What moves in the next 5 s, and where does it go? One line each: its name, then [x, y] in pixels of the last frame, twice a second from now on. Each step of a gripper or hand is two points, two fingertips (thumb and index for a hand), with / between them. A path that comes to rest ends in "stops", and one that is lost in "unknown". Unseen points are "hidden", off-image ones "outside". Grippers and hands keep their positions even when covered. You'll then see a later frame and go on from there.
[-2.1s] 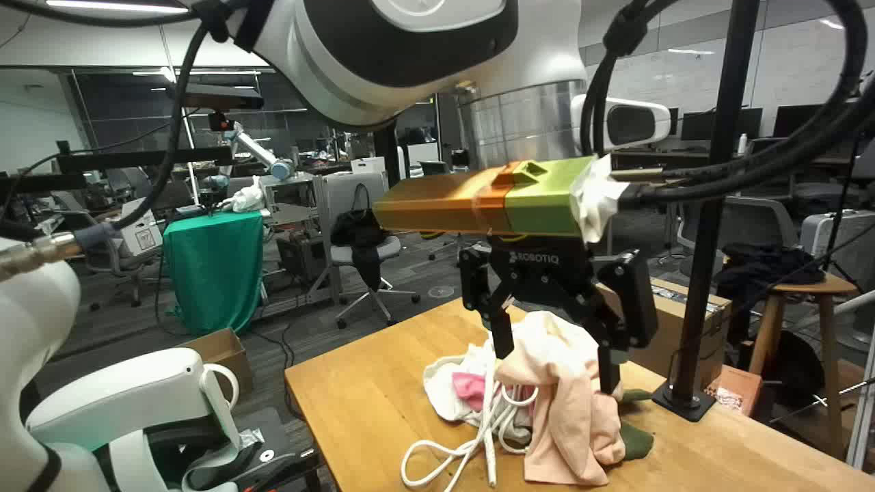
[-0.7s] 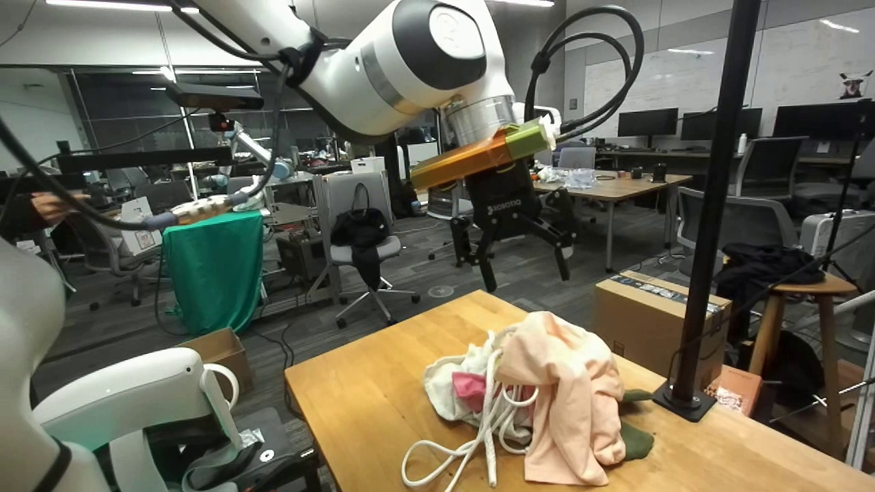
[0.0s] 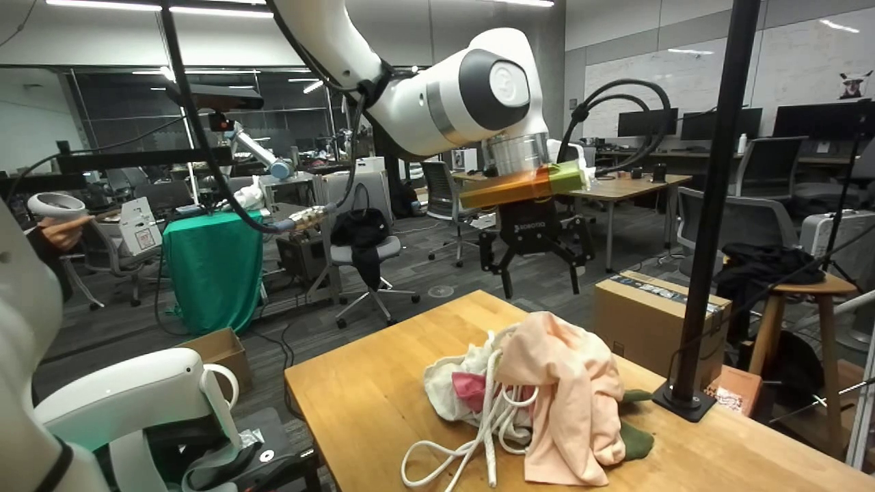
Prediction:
peach cloth: [565, 395] [565, 395] [565, 395] [565, 397] [566, 400] [567, 402] [576, 390] [627, 348] [742, 284] [788, 276] [813, 362]
white VR controller: [56, 212] [64, 231] [78, 241] [82, 245] [83, 246] [78, 237] [68, 219] hidden hidden hidden hidden
human hand: [64, 221]/[93, 217] [72, 241]/[101, 234] [84, 251]/[112, 245] [87, 255]/[112, 250] [86, 257]/[109, 253] [80, 247]/[99, 244] [71, 227]/[86, 224] outside outside outside outside
gripper: [577, 292]/[515, 297] [567, 311]/[510, 310] [567, 334]/[513, 331] [565, 350]/[512, 346] [554, 357]/[529, 355] [552, 361]/[547, 361] [570, 347]/[565, 347] [634, 264]/[628, 265] [743, 180]/[735, 183] [841, 156]/[829, 160] outside

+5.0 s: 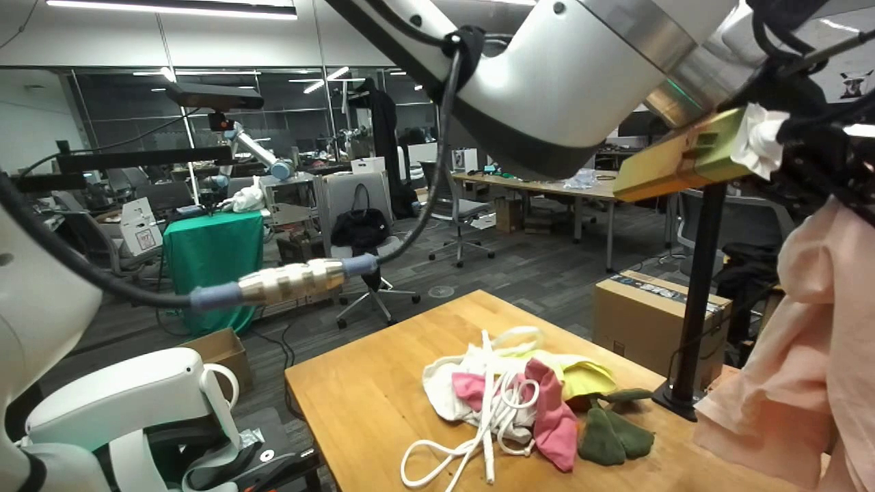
white VR controller: hidden hidden hidden hidden hidden [49, 228] [49, 223] [58, 235] [64, 245] [66, 253] [63, 254]
human hand: outside outside outside outside outside [55, 238]/[72, 235] [57, 233]/[76, 229] [64, 245]/[85, 242] [68, 256]/[88, 252] [71, 264]/[88, 260] [68, 265]/[85, 262]
gripper: outside outside outside outside/[848, 321] [683, 341]/[623, 342] [591, 374]/[539, 370] [576, 366]/[525, 362] [556, 360]/[507, 353] [558, 372]/[507, 362] [562, 382]/[512, 370] [553, 385]/[531, 379]

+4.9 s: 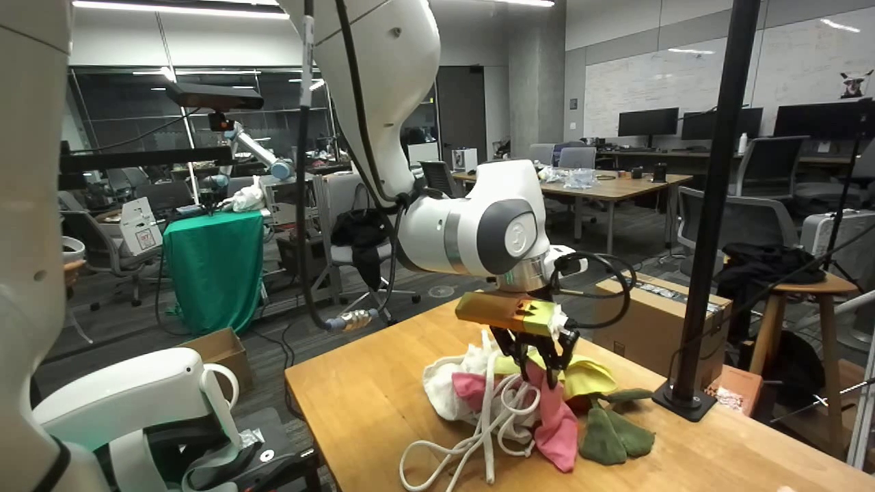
pink cloth: [528, 406] [530, 408] [555, 395] [625, 389] [724, 388] [794, 399] [836, 420] [843, 437] [840, 462] [834, 480] hidden
white rope: [485, 415] [485, 417] [497, 421] [502, 427] [503, 434] stops
plush vegetable with green leaves: [604, 422] [604, 422] [607, 420] [616, 416] [628, 411] stops
gripper: [554, 384]/[528, 378] [556, 384]/[553, 383] [596, 363]/[593, 363] [685, 311]/[682, 311] [774, 239]/[769, 239] [859, 214]/[852, 215] outside outside outside/[868, 406] outside outside

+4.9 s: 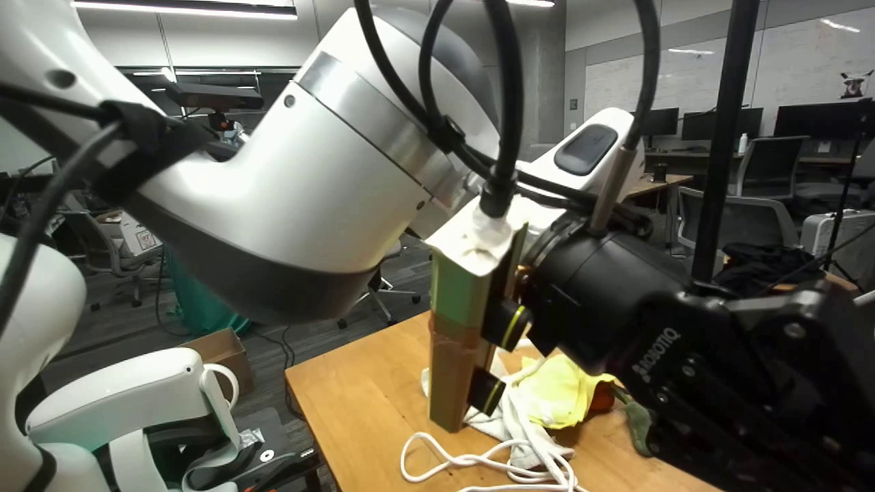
white VR controller: hidden hidden hidden hidden hidden [35, 201] [60, 192] [76, 198] [97, 205] [116, 217] [125, 232]
human hand: outside outside outside outside outside [38, 203]/[59, 201] [65, 195]/[88, 192] [82, 203]/[103, 198] [104, 210]/[125, 205] [122, 221]/[142, 216] [130, 238]/[149, 233]
gripper: outside outside outside [874, 446]/outside [659, 376]/[588, 402] [540, 358]/[486, 376] [467, 351]/[421, 366] [430, 348]/[385, 362] [423, 358]/[378, 370] [435, 333]/[393, 344] [446, 345]/[406, 352]

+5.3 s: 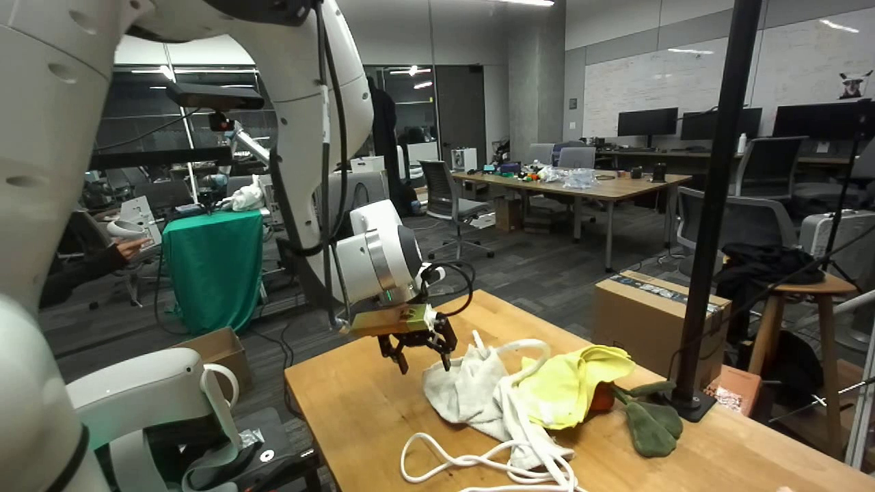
white towel: [487, 402] [487, 402] [487, 402] [486, 403] [484, 403] [473, 404] [451, 408] [430, 409] [425, 406] [416, 401] [415, 397]
white rope: [503, 437] [503, 437] [503, 437] [503, 437] [503, 437] [503, 438] [496, 440] [486, 443] [480, 443] [466, 441] [459, 440]
white VR controller: [126, 235] [127, 239] [127, 243] [121, 240] [114, 238] [101, 236] [99, 228] [105, 217] [107, 215] [110, 208] [114, 205]
human hand: [130, 242]/[148, 238] [133, 246]/[152, 242] [133, 251]/[152, 247] [125, 249]/[143, 246] [116, 247]/[133, 245] [101, 247]/[117, 246] [100, 239]/[116, 235] [110, 225]/[127, 218] [111, 223]/[129, 216] [114, 217]/[131, 211] [119, 214]/[137, 207]
gripper: [446, 366]/[406, 370] [454, 374]/[415, 375] [464, 377]/[429, 378] [456, 388]/[443, 387] [432, 391]/[431, 390] [404, 395]/[402, 395] [365, 405]/[364, 404] [329, 390]/[328, 389] [328, 375]/[327, 375] [316, 369]/[315, 368] [330, 350]/[329, 349]

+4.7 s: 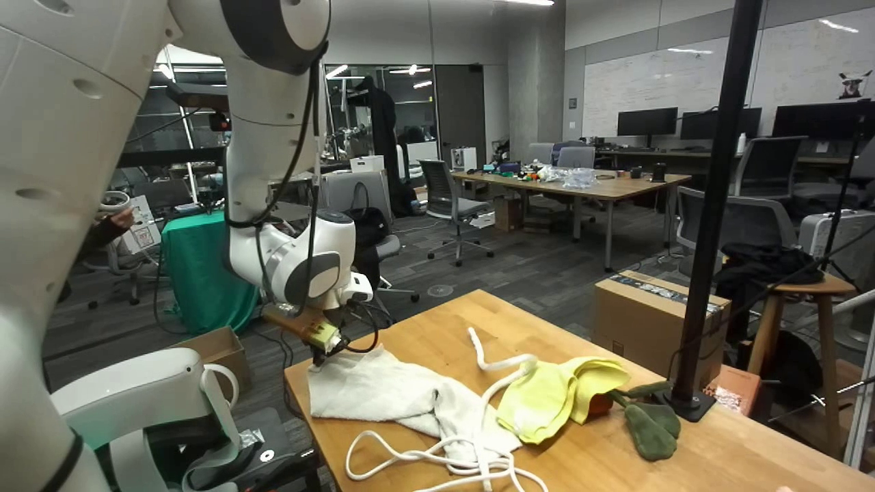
white VR controller: [112, 206] [115, 204] [109, 199] [108, 215] [111, 243] [106, 265] [96, 276] [91, 275] [86, 277] [85, 287] [84, 289]
human hand: [116, 215]/[133, 209] [120, 213]/[139, 207] [114, 205]/[135, 200] [112, 222]/[133, 216] [114, 251]/[135, 246] [107, 275]/[128, 273] [98, 287]/[120, 287] [92, 286]/[114, 285] [87, 289]/[109, 287] [87, 300]/[109, 298] [87, 302]/[106, 299]
gripper: [319, 361]/[317, 360] [336, 351]/[334, 350] [371, 357]/[350, 349] [437, 339]/[399, 337] [486, 344]/[448, 344] [531, 370]/[491, 366] [553, 403]/[511, 389] [542, 409]/[502, 390] [523, 410]/[481, 387] [534, 427]/[490, 401] [540, 436]/[496, 409]

